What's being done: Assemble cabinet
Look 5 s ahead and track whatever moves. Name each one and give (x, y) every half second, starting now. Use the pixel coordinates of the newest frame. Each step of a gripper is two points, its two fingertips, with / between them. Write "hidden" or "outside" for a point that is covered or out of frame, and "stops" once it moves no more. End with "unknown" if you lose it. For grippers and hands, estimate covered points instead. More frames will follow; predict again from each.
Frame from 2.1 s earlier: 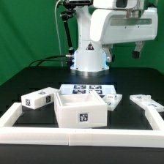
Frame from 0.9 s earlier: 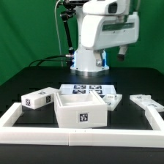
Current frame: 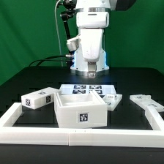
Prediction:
white cabinet body: (80, 109) (80, 109) (80, 109) (80, 109) (80, 110) (80, 110) (79, 109) (76, 108) (79, 110) (90, 115) (107, 117)
gripper: (91, 76)/(94, 71) (91, 80)/(89, 75) (88, 86)/(82, 80) (84, 95)/(78, 87) (84, 104)/(79, 94) (83, 104)/(82, 94) (84, 100)/(84, 97) (84, 99)/(84, 98) (84, 99)/(84, 98) (100, 104)/(99, 104) (105, 106)/(105, 105)

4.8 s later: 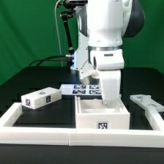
white cabinet body: (101, 117) (115, 118) (128, 119) (130, 119) (130, 119) (130, 119) (130, 119) (130, 118) (129, 118) stops
gripper: (105, 106)/(105, 105) (114, 106)/(114, 106) (133, 108)/(132, 107) (134, 109)/(133, 107) (133, 111)/(129, 101) (135, 94)/(129, 85) (142, 93)/(132, 85) (142, 98)/(129, 89) (147, 97)/(135, 91) (144, 92)/(134, 86) (147, 94)/(134, 88)

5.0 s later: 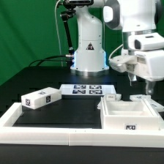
white cabinet door: (148, 103) (148, 103) (148, 103) (148, 103) (144, 100) (136, 95) (128, 90) (129, 90) (130, 92) (130, 93) (131, 93)
gripper: (147, 94)/(134, 88) (155, 99)/(140, 91) (153, 103)/(139, 96) (147, 102)/(142, 100) (145, 101)/(144, 101) (130, 91)/(130, 90) (124, 86)/(123, 85) (127, 87)/(127, 87) (127, 89)/(127, 89) stops

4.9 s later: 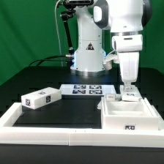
white cabinet door: (130, 93) (133, 93) (132, 94) (133, 97) (134, 101) (134, 101) (137, 106) (138, 108) stops
gripper: (127, 90)/(127, 90) (130, 90)/(130, 89) (130, 91)/(130, 90) (130, 92)/(129, 91) (131, 98)/(130, 97) (131, 98)/(131, 97) (134, 105)/(134, 104) (135, 107)/(134, 106) (134, 108)/(130, 102) (127, 94)/(123, 87) (114, 84)/(117, 79)

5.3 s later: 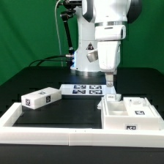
white cabinet door: (110, 102) (110, 102) (110, 102) (110, 102) (110, 101) (112, 99) (112, 93) (111, 91) (111, 91) (111, 92) (111, 93)
gripper: (110, 86)/(113, 81) (110, 90)/(115, 84) (109, 96)/(114, 89) (109, 100)/(112, 95) (111, 99)/(112, 98) (112, 98)/(112, 98) (113, 89)/(113, 89) (112, 88)/(112, 87) (112, 88)/(112, 88) (111, 90)/(111, 89) (111, 90)/(111, 90)

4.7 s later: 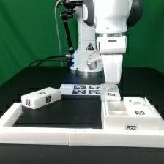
white cabinet door: (110, 93) (111, 93) (112, 93) (112, 93) (112, 93) (112, 94) (112, 94) (112, 97) (113, 99) (113, 100) (118, 107)
gripper: (111, 90)/(111, 89) (110, 91)/(110, 90) (112, 91)/(112, 90) (113, 91)/(112, 90) (113, 91)/(113, 90) (113, 91)/(113, 90) (112, 91)/(112, 91) (112, 94)/(112, 94) (112, 96)/(112, 96) (113, 97)/(112, 97) (117, 105)/(117, 104)

